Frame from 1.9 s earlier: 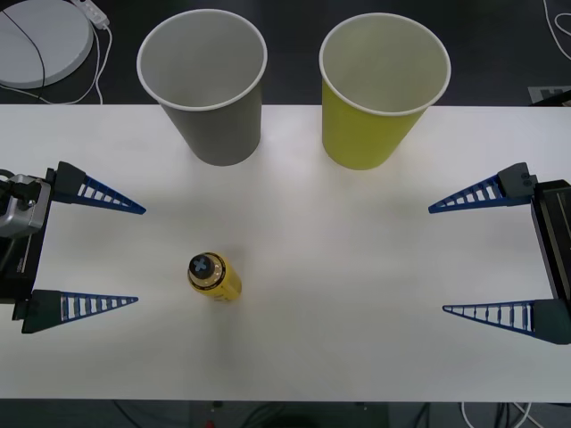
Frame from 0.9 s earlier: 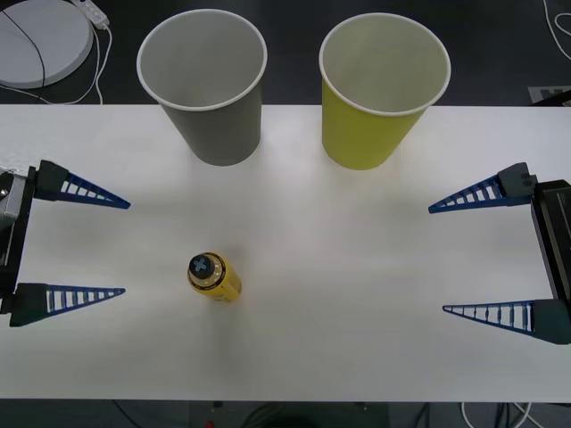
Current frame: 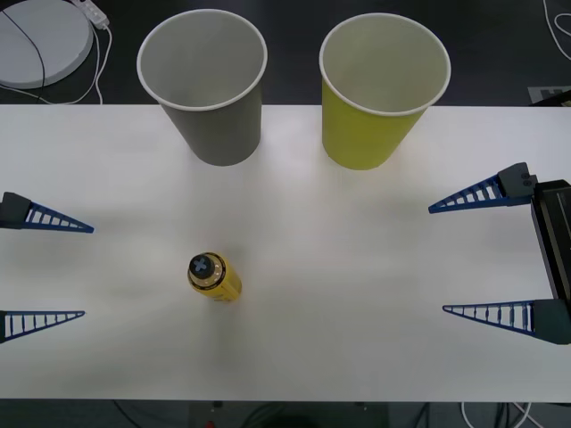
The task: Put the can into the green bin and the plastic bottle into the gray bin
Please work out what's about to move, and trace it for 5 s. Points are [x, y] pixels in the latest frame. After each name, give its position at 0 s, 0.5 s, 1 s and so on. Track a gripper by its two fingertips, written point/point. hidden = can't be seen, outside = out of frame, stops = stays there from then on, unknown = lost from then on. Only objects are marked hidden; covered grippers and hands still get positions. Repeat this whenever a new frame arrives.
robot's left gripper: [81, 313]/[91, 237] [86, 318]/[92, 247] [104, 328]/[109, 258] [129, 328]/[130, 260] [158, 324]/[155, 258] [187, 318]/[181, 254] [210, 312]/[202, 250] [228, 310]/[219, 248] [244, 307]/[233, 246] [244, 299]/[234, 245] [242, 282]/[240, 267]

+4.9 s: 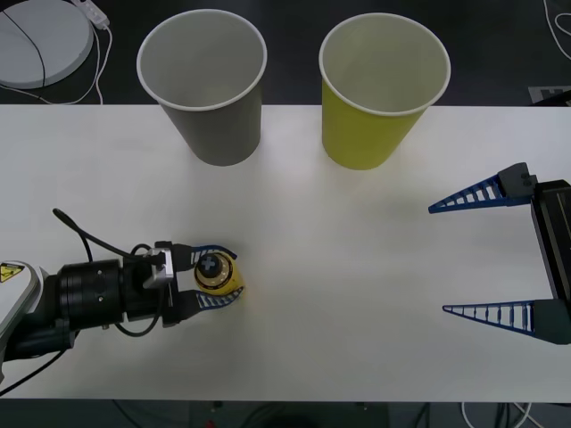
yellow plastic bottle with black cap: [219, 276] [218, 275] [215, 269] [205, 254] [185, 236] [150, 223] [118, 210] [89, 195] [56, 178] [32, 155] [12, 120]
robot's left gripper: [242, 282]/[239, 266] [243, 283]/[240, 268] [240, 275]/[238, 259] [234, 258]/[230, 243] [213, 231]/[206, 217] [177, 215]/[168, 202] [144, 199]/[133, 188] [118, 184]/[106, 173] [85, 169]/[74, 157] [70, 150]/[59, 138] [41, 112]/[30, 100]

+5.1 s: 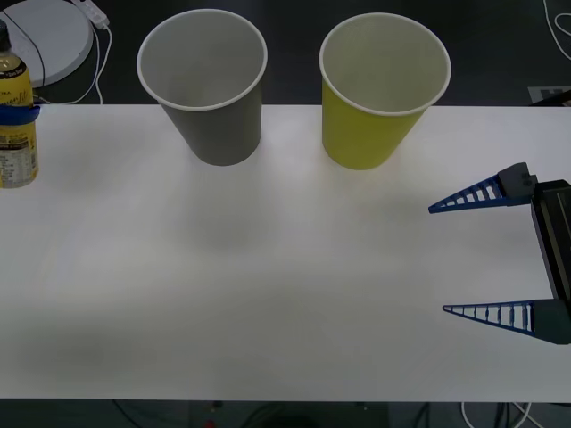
yellow plastic bottle with black cap: [7, 110] [19, 82] [34, 57] [56, 32] [81, 16] [115, 8] [144, 4] [176, 6] [185, 34] [188, 68] [191, 102]
robot's left gripper: [41, 104]/[31, 91] [58, 80]/[48, 67] [75, 59]/[66, 46] [96, 36]/[88, 23] [115, 23]/[108, 9] [152, 5]/outside outside [217, 4]/outside [219, 16]/outside [224, 28]/outside [197, 31]/outside

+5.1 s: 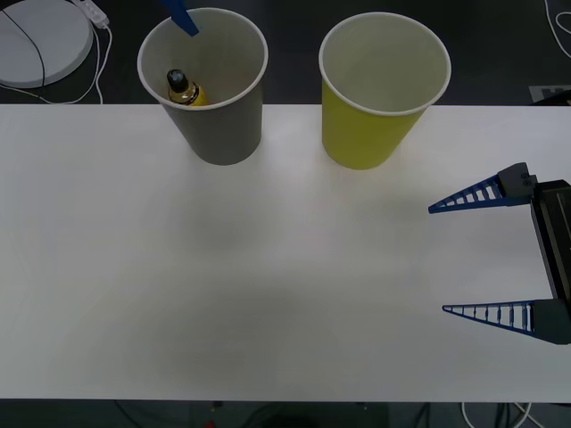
robot's left gripper: [191, 32]/outside [157, 46]/outside [136, 79]/[123, 27] [114, 114]/[110, 61] [125, 146]/[122, 91] [125, 173]/[128, 114] [146, 179]/[147, 120] [161, 191]/[158, 131] [170, 211]/[161, 145] [165, 250]/[160, 173] [144, 286]/[145, 200]

